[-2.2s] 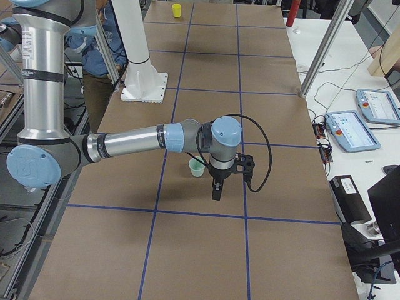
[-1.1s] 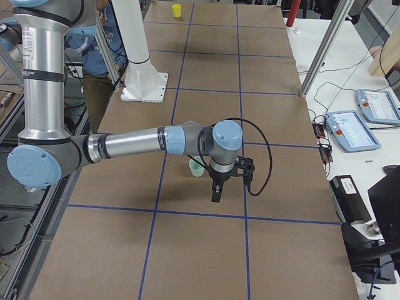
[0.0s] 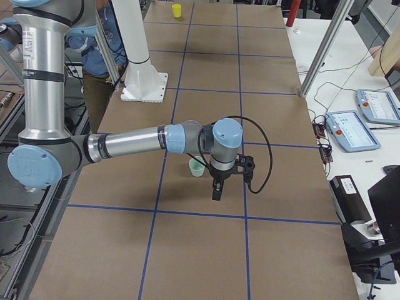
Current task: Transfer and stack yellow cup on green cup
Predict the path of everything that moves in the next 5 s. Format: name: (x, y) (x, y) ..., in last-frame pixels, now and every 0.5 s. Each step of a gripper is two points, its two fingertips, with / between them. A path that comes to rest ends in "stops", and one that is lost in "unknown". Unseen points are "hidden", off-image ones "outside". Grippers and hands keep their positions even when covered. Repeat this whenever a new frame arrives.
robot's left gripper: outside outside/(218, 3) (217, 6)/(221, 12) (210, 10)/(218, 16) (196, 9)/(205, 14) (184, 8)/(194, 10) (177, 9)/(186, 9) (176, 12)/(185, 11) (172, 10)/(180, 9) (167, 10)/(176, 9) (166, 8)/(175, 7)
robot's right gripper: (218, 176)/(216, 197) (218, 175)/(216, 196) (220, 173)/(219, 193) (220, 167)/(221, 187) (218, 163)/(219, 183) (218, 162)/(219, 182) (216, 162)/(217, 182) (216, 162)/(218, 182) (215, 160)/(217, 179) stops

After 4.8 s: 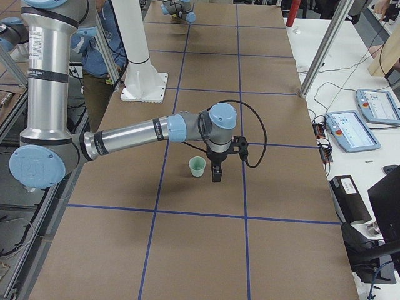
yellow cup: hidden hidden hidden hidden (210, 5) (223, 13) (245, 27) hidden hidden (247, 63) (240, 60)
robot's left gripper: (167, 7)/(175, 6) (166, 9)/(175, 8) (166, 2)/(172, 2) outside (198, 0)/(205, 3) (223, 11)/(229, 15) (247, 27)/(250, 32) (259, 49)/(258, 55) (256, 62)/(252, 67) (250, 64)/(243, 70) (244, 58)/(235, 64)
robot's right gripper: (213, 161)/(215, 180) (212, 160)/(214, 179) (212, 159)/(214, 178) (213, 157)/(215, 176) (215, 152)/(218, 170) (222, 143)/(227, 161) (240, 119)/(247, 137) (250, 91)/(254, 107) (246, 69)/(248, 85) (238, 62)/(239, 76) (232, 62)/(233, 76)

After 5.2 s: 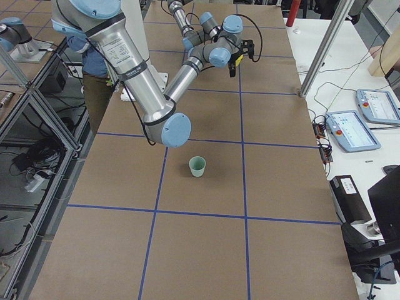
yellow cup: (237, 59) (230, 61) (223, 63) (217, 65) (217, 65) (216, 66) (220, 69) (225, 73) (221, 95) (214, 121) (208, 145)
robot's left gripper: (240, 59)/(231, 64) (229, 64)/(219, 68) (226, 65)/(216, 68) (224, 66)/(213, 69) (222, 66)/(212, 70) (221, 67)/(211, 70) (221, 66)/(210, 69) (223, 61)/(210, 65) (225, 58)/(212, 64) (230, 59)/(218, 65) (231, 60)/(220, 67)
robot's right gripper: (230, 62)/(231, 76) (226, 60)/(227, 74) (222, 60)/(223, 73) (219, 62)/(220, 74) (217, 63)/(218, 73) (217, 64)/(217, 71) (219, 66)/(219, 67) (231, 78)/(231, 79) (233, 101)/(233, 102) (215, 136)/(215, 136) (204, 149)/(204, 149)

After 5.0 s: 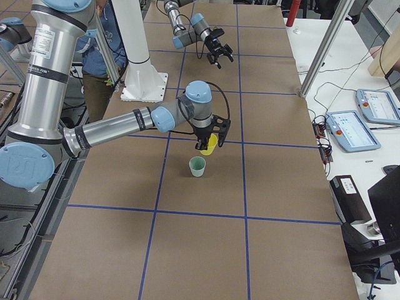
yellow cup: (209, 144) (205, 150) (201, 156) (200, 159) (199, 161) (198, 164) stops
robot's left gripper: (231, 60)/(220, 67) (231, 60)/(220, 67) (232, 60)/(221, 67) (232, 60)/(221, 67) (232, 60)/(221, 67) (236, 56)/(226, 64) (244, 46)/(238, 55) (250, 27)/(247, 36) (247, 5)/(246, 12) outside outside
robot's right gripper: (205, 148)/(205, 149) (198, 154)/(198, 154) (197, 159)/(196, 160) (197, 161)/(197, 162) (198, 161)/(198, 162) (202, 152)/(197, 164) (216, 145)/(211, 162) (224, 143)/(220, 161) (225, 146)/(223, 164) (223, 153)/(221, 172) (224, 161)/(223, 180)

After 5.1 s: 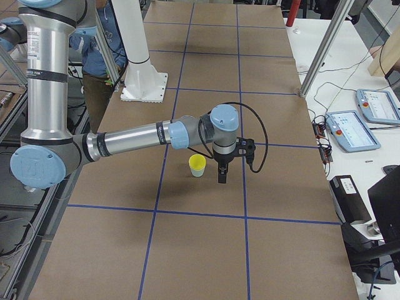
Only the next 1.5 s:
robot's right gripper: (224, 163)/(223, 182) (223, 170)/(221, 190) stops

